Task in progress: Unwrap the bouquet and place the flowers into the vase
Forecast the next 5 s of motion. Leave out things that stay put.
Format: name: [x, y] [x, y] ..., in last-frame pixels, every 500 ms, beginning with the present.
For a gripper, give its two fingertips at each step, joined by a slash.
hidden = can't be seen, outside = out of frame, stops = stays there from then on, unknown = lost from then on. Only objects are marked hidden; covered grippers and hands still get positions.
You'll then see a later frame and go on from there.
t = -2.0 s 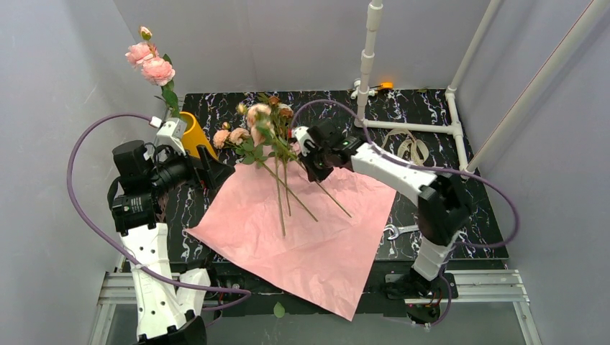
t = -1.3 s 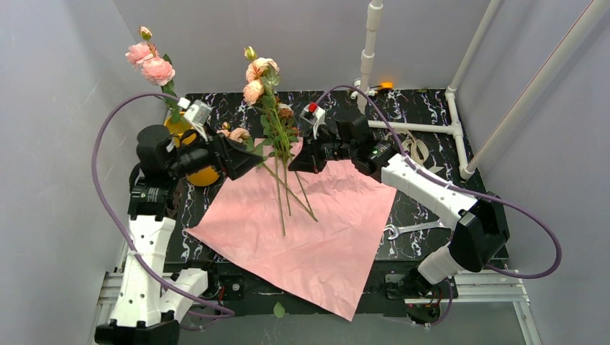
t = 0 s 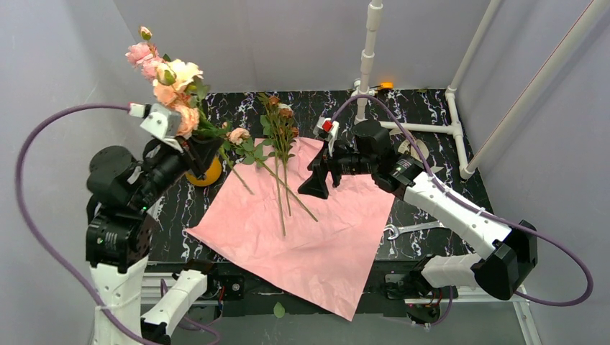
large peach rose stem: [191, 111] [128, 64] [134, 37] [144, 50] [153, 73] [167, 90] [177, 95] [184, 95] stops
robot's left gripper: [220, 136]/[221, 136] [133, 79]/[134, 79] [160, 55]/[161, 55] [155, 67]/[156, 67] [171, 103]/[172, 103] [158, 116]/[184, 109] [161, 137]/[193, 128] [174, 152]/[204, 145] [177, 154]/[208, 150] [179, 156]/[210, 152] [183, 156]/[212, 151]
robot's right gripper: [298, 189]/[307, 168] [300, 190]/[310, 169] [300, 190]/[310, 168] [300, 193]/[311, 172] [300, 196]/[311, 177] [300, 194]/[312, 176] [296, 183]/[312, 169] [287, 172]/[298, 167] [276, 172]/[284, 169] [272, 166]/[279, 164] [280, 166]/[280, 166]

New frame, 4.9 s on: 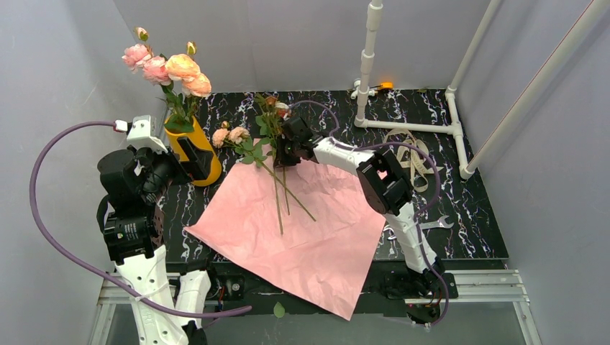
cream white rose stem: [273, 152] [274, 152] [274, 152] [273, 152] [273, 152] [276, 152] [277, 152] [275, 152] [273, 148] [270, 140] [258, 131]
robot's left gripper: [180, 157]/[211, 152] [186, 156]/[214, 151] [186, 155]/[215, 150] [187, 155]/[215, 150] [187, 155]/[216, 150] [190, 156]/[217, 151] [191, 156]/[218, 151] [192, 156]/[219, 151] [193, 156]/[219, 150] [192, 159]/[220, 155] [209, 161]/[233, 165]
robot's right gripper: [275, 165]/[277, 165] [281, 158]/[281, 158] [273, 155]/[279, 157] [270, 165]/[277, 167] [267, 168]/[267, 169] [274, 160]/[279, 165] [273, 161]/[277, 164] [271, 161]/[274, 164] [269, 162]/[269, 162] [268, 134]/[268, 134] [270, 152]/[270, 152]

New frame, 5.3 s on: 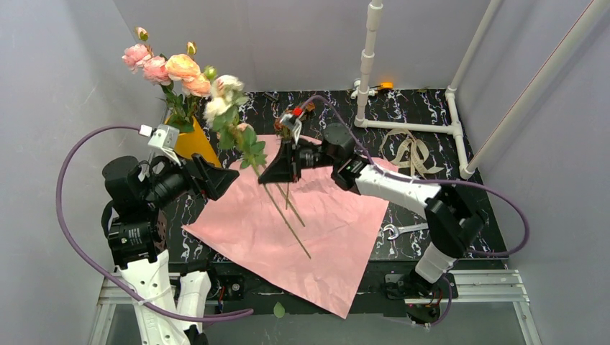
cream white rose stem: [243, 143] [221, 151] [194, 136] [151, 104] [100, 67] [90, 51] [121, 56] [149, 67] [156, 81] stops
robot's left gripper: [216, 166]/[238, 171] [228, 166]/[238, 167] [215, 154]/[215, 154] [129, 124]/[129, 124] [99, 84]/[99, 84] [95, 42]/[95, 42] [124, 52]/[124, 52] [157, 88]/[162, 88] [139, 105]/[175, 99] [148, 124]/[183, 117] [171, 140]/[203, 137]
robot's right gripper: [259, 179]/[259, 179] [251, 205]/[251, 205] [253, 211]/[252, 199] [261, 197]/[262, 182] [261, 197]/[262, 182] [261, 197]/[263, 181] [262, 190]/[266, 177] [262, 178]/[274, 166] [278, 165]/[300, 156] [288, 160]/[308, 155] [285, 147]/[300, 149]

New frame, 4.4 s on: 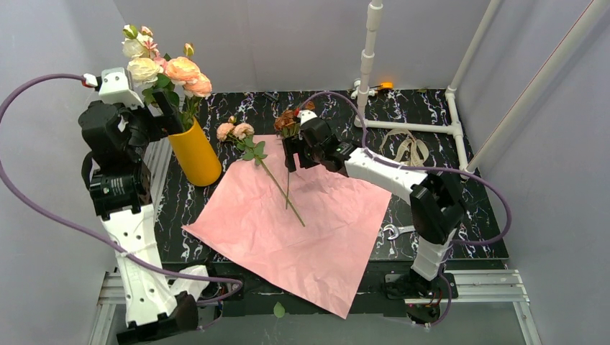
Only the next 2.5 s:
pink wrapping paper: [296, 221] [296, 221] [294, 220] [295, 220] [312, 222] [319, 216]
robot's left gripper: [138, 116]/[174, 108] [164, 133]/[198, 129] [180, 148]/[210, 145] [184, 150]/[213, 147] [189, 152]/[217, 150] [199, 155]/[226, 156]
robot's right gripper: [286, 163]/[309, 156] [287, 145]/[304, 144] [276, 146]/[288, 149] [281, 148]/[282, 149] [296, 149]/[296, 149] [299, 154]/[308, 153]

